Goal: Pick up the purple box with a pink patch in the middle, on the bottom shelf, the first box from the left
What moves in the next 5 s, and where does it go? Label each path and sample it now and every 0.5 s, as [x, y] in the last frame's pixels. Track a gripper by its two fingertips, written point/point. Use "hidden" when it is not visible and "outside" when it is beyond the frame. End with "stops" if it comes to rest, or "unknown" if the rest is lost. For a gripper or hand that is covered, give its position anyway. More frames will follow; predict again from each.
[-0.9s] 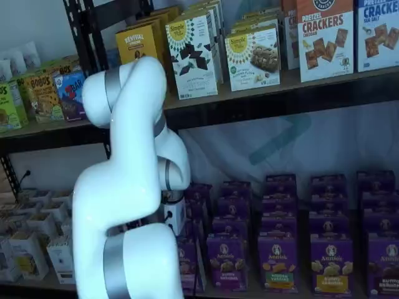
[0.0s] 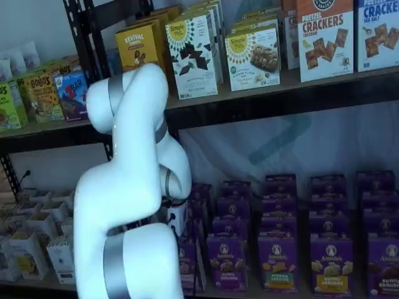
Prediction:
gripper: [176, 251]/[183, 232] [176, 251]/[183, 232] [179, 252]/[185, 233] [182, 253]/[188, 235] [184, 255]/[191, 237] [185, 257]/[191, 239] [185, 255]/[190, 242] [186, 254]/[189, 245] stops

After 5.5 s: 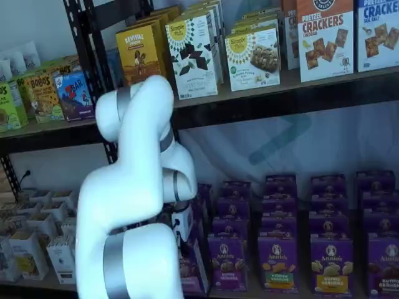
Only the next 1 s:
purple box with pink patch: [184, 265] [178, 270] [172, 275]
gripper: [186, 252]/[188, 245] [180, 255]/[182, 247] [174, 253]/[177, 244]

